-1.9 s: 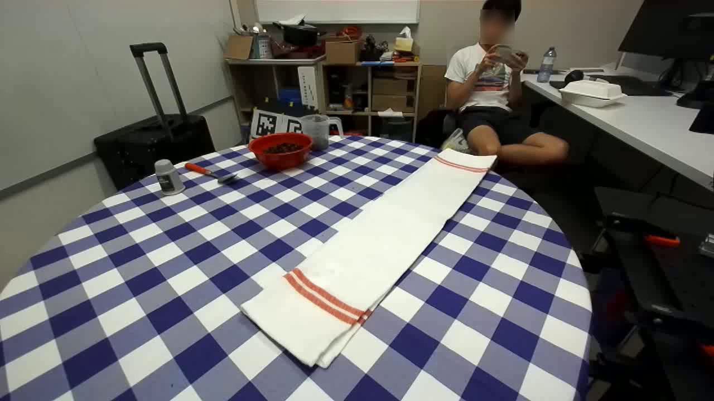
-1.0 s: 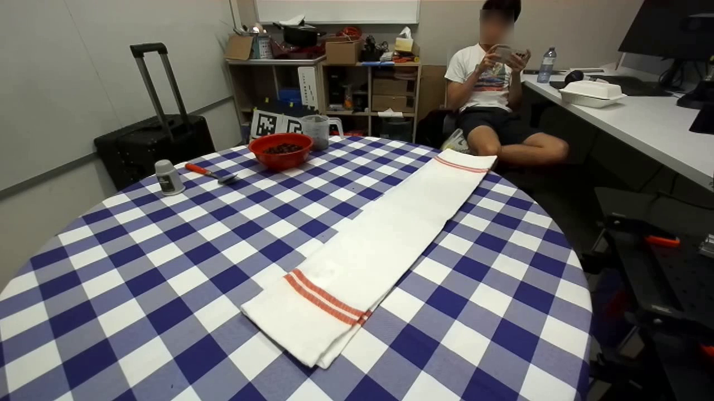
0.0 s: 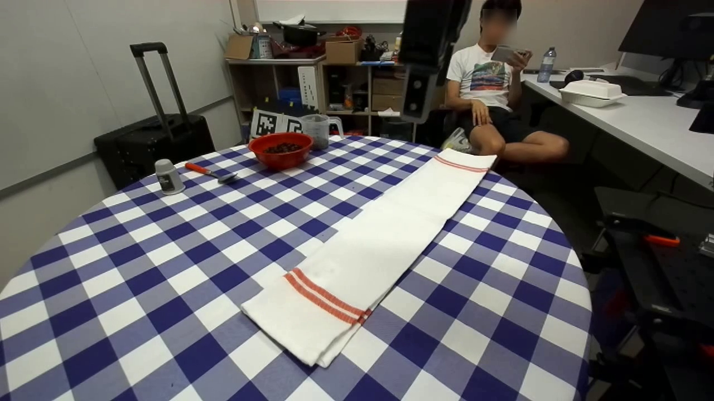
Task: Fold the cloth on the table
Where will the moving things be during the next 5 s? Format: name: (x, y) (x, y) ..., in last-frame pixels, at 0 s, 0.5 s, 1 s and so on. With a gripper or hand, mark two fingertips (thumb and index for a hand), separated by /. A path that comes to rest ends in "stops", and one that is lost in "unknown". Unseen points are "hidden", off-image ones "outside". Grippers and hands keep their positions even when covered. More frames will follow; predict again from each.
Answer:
white towel with red stripes: (376, 248) (376, 248) (376, 248) (376, 248) (376, 248) (376, 248) (377, 248) (373, 251) (359, 260) (301, 279) (229, 266)
human hand on the left: (485, 117)/(483, 126) (492, 112)/(495, 120) (502, 113)/(502, 121) (489, 112)/(492, 121) (495, 53)/(503, 62) stops
gripper: (430, 83)/(411, 117) (345, 123)/(308, 154) (303, 181)/(261, 224) (298, 220)/(261, 271) (292, 238)/(254, 290) (280, 248)/(236, 301) (280, 261)/(236, 315) (272, 276)/(251, 305) (259, 286)/(255, 291) (159, 285)/(152, 292) outside

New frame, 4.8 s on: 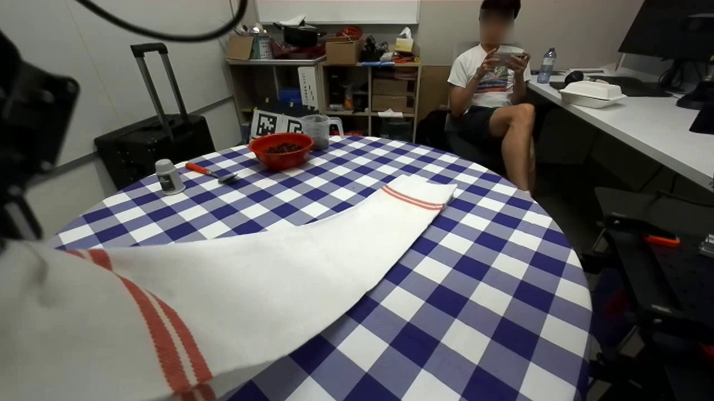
white towel with red stripes: (229, 299) (229, 217) (280, 178) (336, 142) (392, 106) (411, 111) (422, 115) (431, 119) (431, 134) (420, 144) (414, 153)
gripper: (15, 251)/outside outside outside outside outside outside outside outside (423, 23)/(425, 26) (397, 51)/(399, 53) (381, 69)/(383, 71)

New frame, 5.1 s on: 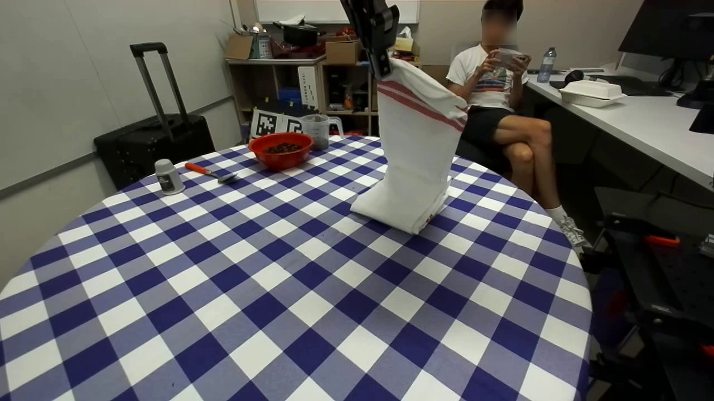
white towel with red stripes: (413, 154) (404, 162) (398, 169) (399, 169) (405, 166) (404, 170) (404, 173) (408, 181) (409, 189) (408, 195) (404, 196)
gripper: (379, 72)/(382, 74) (365, 91)/(368, 93) (355, 107)/(357, 109) (356, 107)/(357, 109) (387, 97)/(389, 98) (401, 107)/(404, 109) (395, 111)/(398, 113) (405, 128)/(408, 130) (411, 146)/(414, 148) (413, 167)/(417, 169) (393, 175)/(396, 177)

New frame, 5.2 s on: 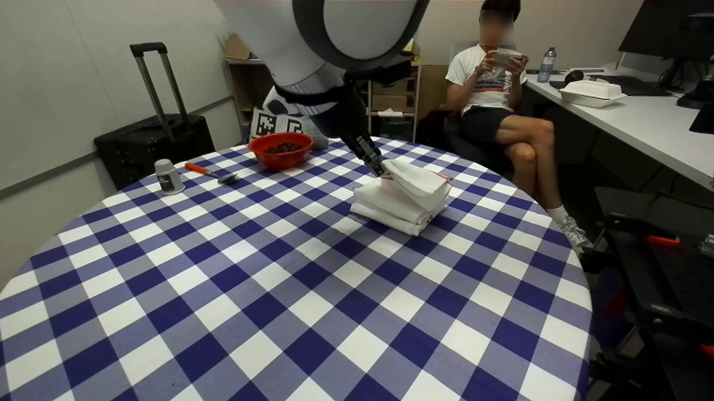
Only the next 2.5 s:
gripper: (376, 170)/(378, 172) (356, 176)/(357, 179) (365, 175)/(368, 185) (350, 157)/(345, 180) (363, 72)/(340, 76) (445, 10)/(431, 5)

